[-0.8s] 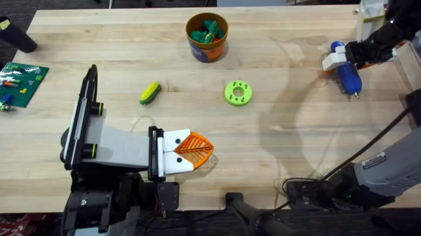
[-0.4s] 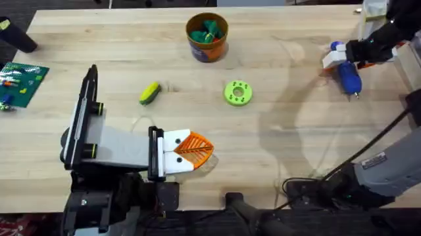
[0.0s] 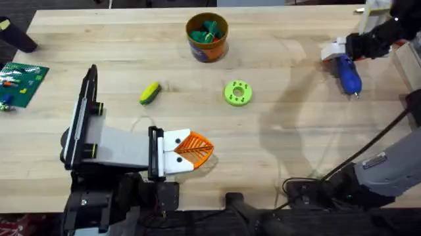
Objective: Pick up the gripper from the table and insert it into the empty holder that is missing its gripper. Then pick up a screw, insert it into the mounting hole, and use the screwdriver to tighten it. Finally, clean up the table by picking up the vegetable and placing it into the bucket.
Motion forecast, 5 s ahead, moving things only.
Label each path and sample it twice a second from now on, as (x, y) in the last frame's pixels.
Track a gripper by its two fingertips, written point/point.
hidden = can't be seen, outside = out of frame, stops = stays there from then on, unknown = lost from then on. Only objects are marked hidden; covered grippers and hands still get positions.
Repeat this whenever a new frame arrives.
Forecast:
blue electric screwdriver: (347, 69) (347, 69) (347, 69) (343, 69) (348, 74) (334, 62) (302, 56) (253, 55) (244, 49) (235, 42) (194, 52)
robot's right gripper: (328, 60)/(356, 59) (325, 60)/(351, 59) (325, 62)/(350, 61) (338, 61)/(339, 61) (341, 66)/(341, 66) (335, 45)/(336, 45) (297, 31)/(297, 31) (249, 39)/(249, 39) (290, 28)/(290, 28) outside (167, 28)/(167, 28)

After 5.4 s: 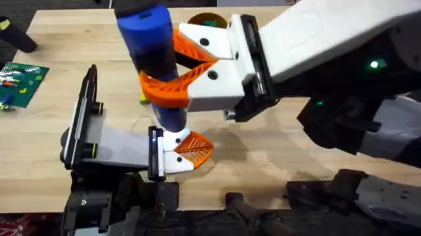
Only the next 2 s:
blue electric screwdriver: (155, 64) (152, 72) (149, 79) (148, 82) (147, 85)
robot's right gripper: (139, 60)/(139, 60) (133, 74)/(133, 74) (135, 77)/(135, 77) (133, 81)/(133, 81) (132, 84)/(132, 84)

